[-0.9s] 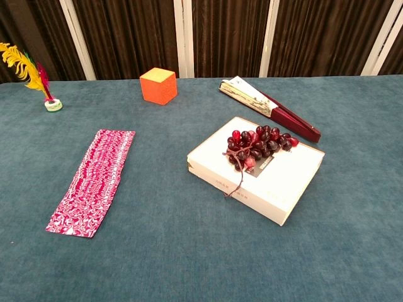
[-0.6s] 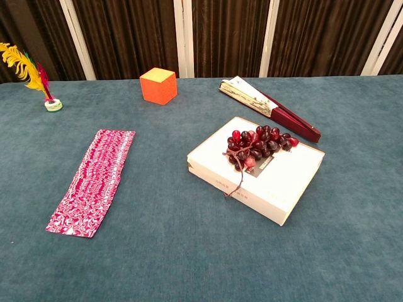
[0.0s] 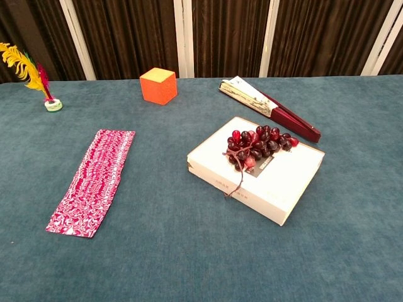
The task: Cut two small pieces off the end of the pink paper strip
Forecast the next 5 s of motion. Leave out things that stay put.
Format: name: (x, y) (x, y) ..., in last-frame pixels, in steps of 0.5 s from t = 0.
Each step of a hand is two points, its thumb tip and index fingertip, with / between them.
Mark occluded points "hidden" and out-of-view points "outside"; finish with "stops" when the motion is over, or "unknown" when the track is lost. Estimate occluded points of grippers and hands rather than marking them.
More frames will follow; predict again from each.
pink patterned paper piece: (76, 220) (76, 220) (76, 220) (76, 220) (76, 220) (76, 220) (76, 220) (74, 221) (55, 224) (29, 223) (9, 221)
left robot hand: outside outside outside outside (0, 221)/(44, 202) (24, 237)/(73, 216) (29, 241)/(77, 221) (28, 244)/(76, 223) (5, 250)/(57, 227) (0, 249)/(30, 227) outside

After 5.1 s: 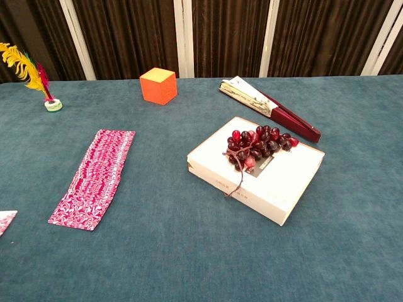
pink patterned paper piece: (5, 220) (1, 212) (1, 212) hidden hidden hidden (1, 212) stops
pink patterned paper piece: (78, 213) (78, 213) (78, 213) (78, 213) (78, 213) (76, 222) (64, 242) (56, 261) (52, 272) stops
left robot hand: outside outside (0, 198)/(21, 179) (9, 218)/(63, 196) (28, 228)/(76, 209) (24, 242)/(74, 220) (4, 265)/(62, 239) (0, 286)/(55, 259) (1, 283)/(50, 256) (3, 229)/(59, 208) outside

